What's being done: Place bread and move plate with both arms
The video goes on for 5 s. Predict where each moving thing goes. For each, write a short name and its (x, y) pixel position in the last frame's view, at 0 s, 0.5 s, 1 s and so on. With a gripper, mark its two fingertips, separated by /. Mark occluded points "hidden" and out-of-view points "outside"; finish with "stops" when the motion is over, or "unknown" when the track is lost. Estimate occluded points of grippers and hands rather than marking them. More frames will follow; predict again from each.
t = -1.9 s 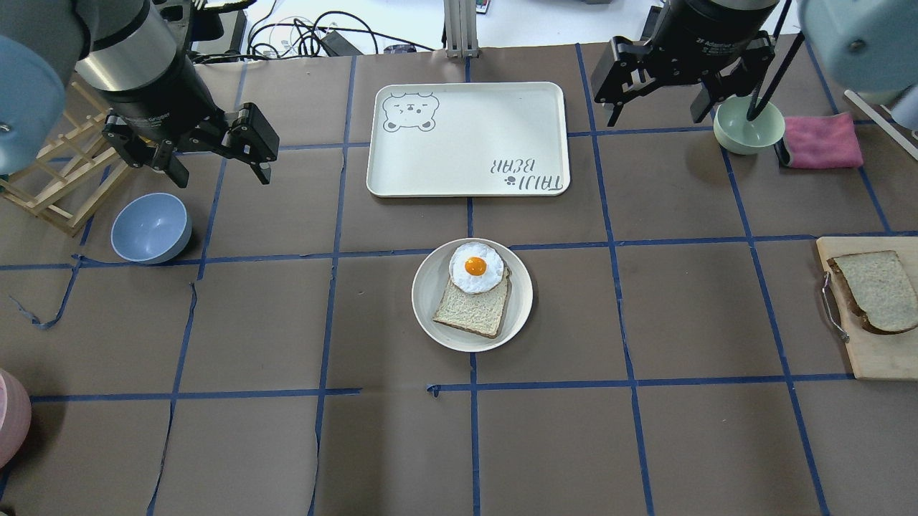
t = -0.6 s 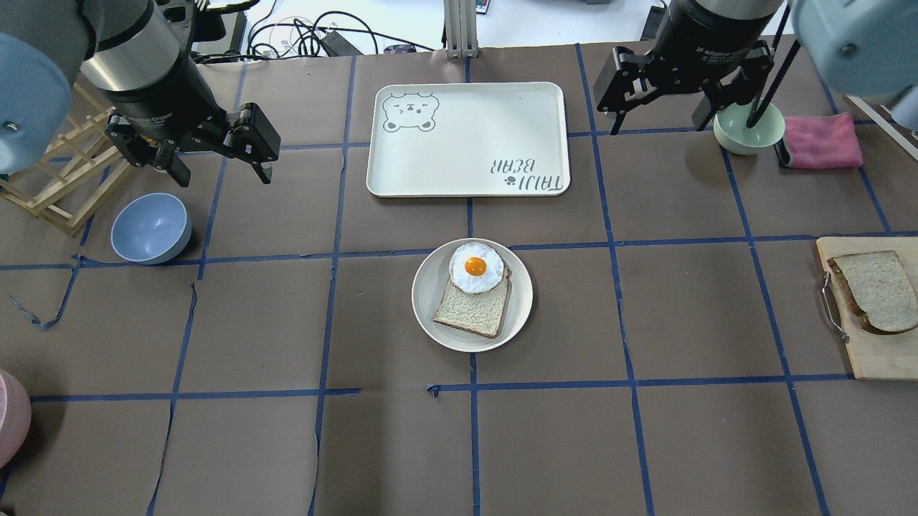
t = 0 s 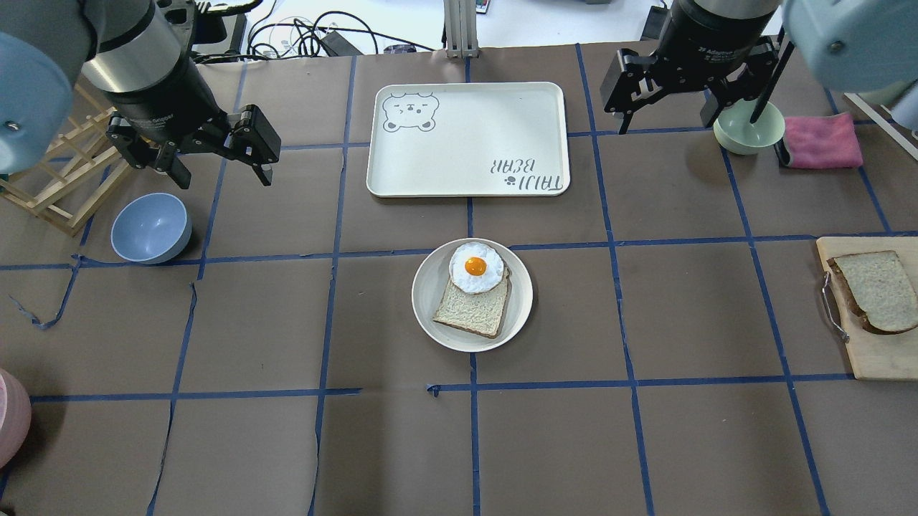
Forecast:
robot's right gripper: (622, 128)/(700, 122) (631, 128)/(711, 120) (632, 131)/(711, 124) (632, 133)/(712, 126) (708, 135)/(788, 130) (859, 162)/outside outside (904, 270)/outside (892, 283)/outside (895, 288)/outside (908, 289)/(913, 289)

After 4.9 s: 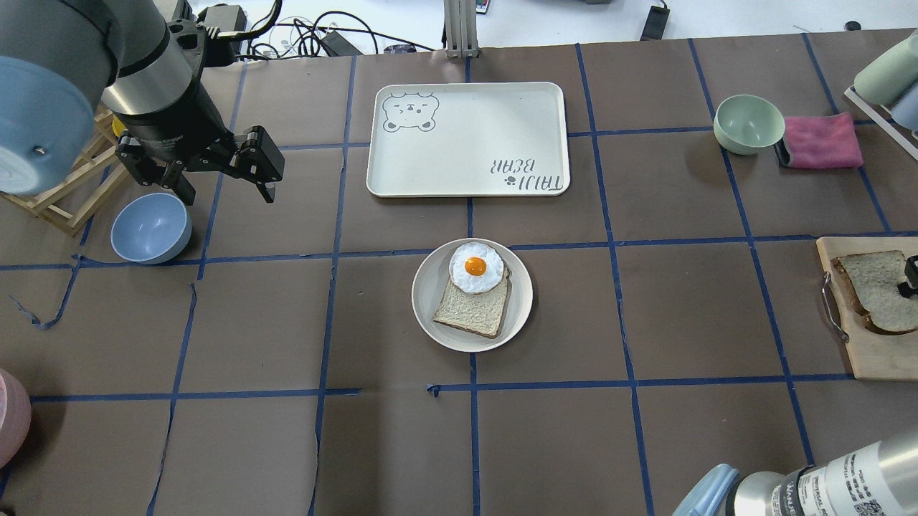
loose bread slice with dark crust: (881, 291) (885, 287) (794, 259) (688, 226) (560, 229) (468, 262) (462, 292) (465, 305) stops
robot's left gripper: (196, 200)/(269, 197) (197, 199)/(270, 196) (197, 198)/(270, 196) (197, 197)/(270, 195) (197, 197)/(270, 194) (199, 197)/(272, 195) (208, 195)/(278, 191) (218, 190)/(286, 186) (244, 188)/(309, 183) (316, 208)/(374, 198) (360, 258)/(402, 251)
robot's right gripper: (907, 289)/(913, 288) outside outside (790, 204)/(794, 203) (560, 223)/(564, 223) (486, 257)/(490, 257) (486, 289)/(490, 289) (490, 302)/(495, 302) (473, 244)/(508, 247) (511, 160)/(573, 160) (606, 125)/(675, 113)

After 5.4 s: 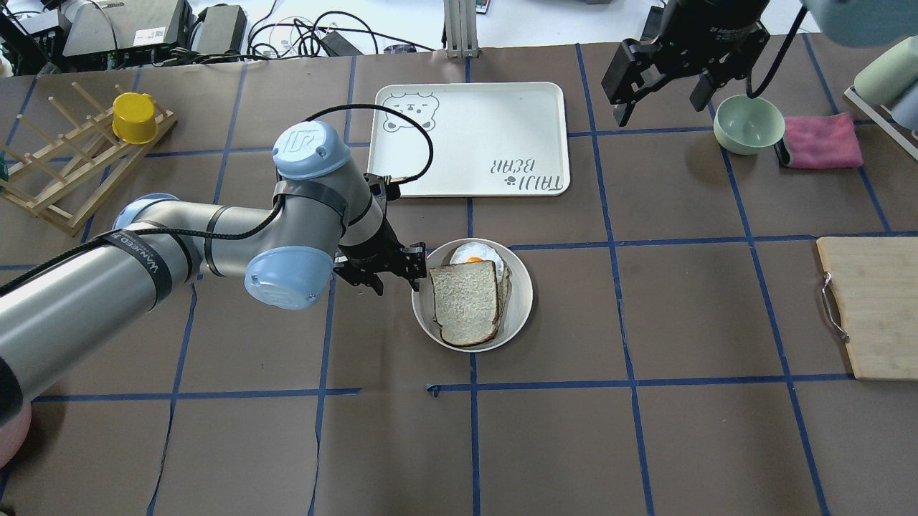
loose bread slice with dark crust: (465, 304) (466, 303) (467, 303) (470, 298) (463, 255) (455, 199) (455, 148) (461, 134) stops
round white plate: (472, 294) (472, 294) (473, 295) (477, 291) (470, 249) (463, 195) (464, 147) (468, 133) stops
fried egg: (476, 268) (476, 268) (478, 268) (482, 264) (473, 225) (465, 171) (466, 125) (470, 114) stops
egg-topped bread slice: (473, 301) (473, 301) (475, 301) (478, 296) (472, 255) (464, 200) (465, 151) (470, 138) stops
robot's left gripper: (380, 289)/(416, 285) (393, 307)/(425, 304) (406, 312)/(420, 311) (419, 300)/(422, 300) (411, 262)/(413, 262) (403, 215)/(406, 214) (409, 161)/(411, 160) (418, 145)/(420, 144) (420, 148)/(426, 145) (405, 149)/(438, 132) (339, 139)/(390, 127)

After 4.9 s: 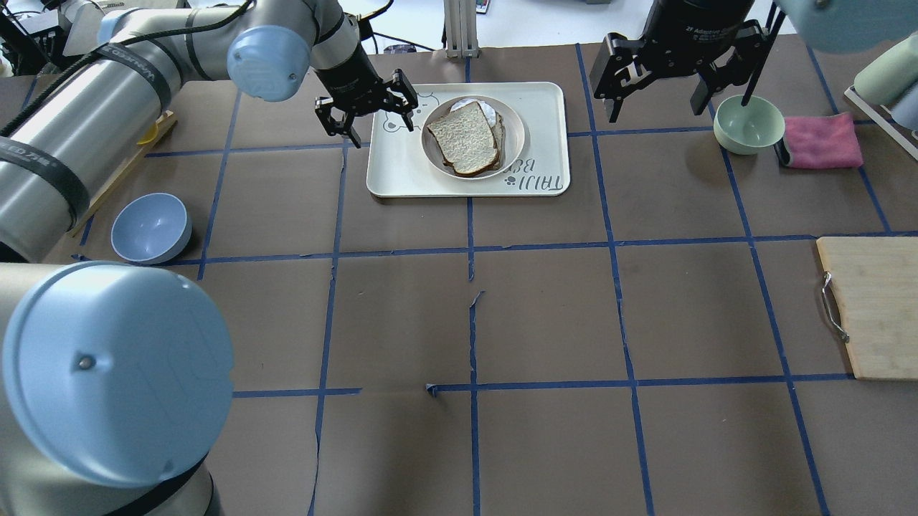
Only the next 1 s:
robot's left gripper: (361, 144)/(409, 128) (289, 125)/(349, 119) (242, 143)/(312, 139)

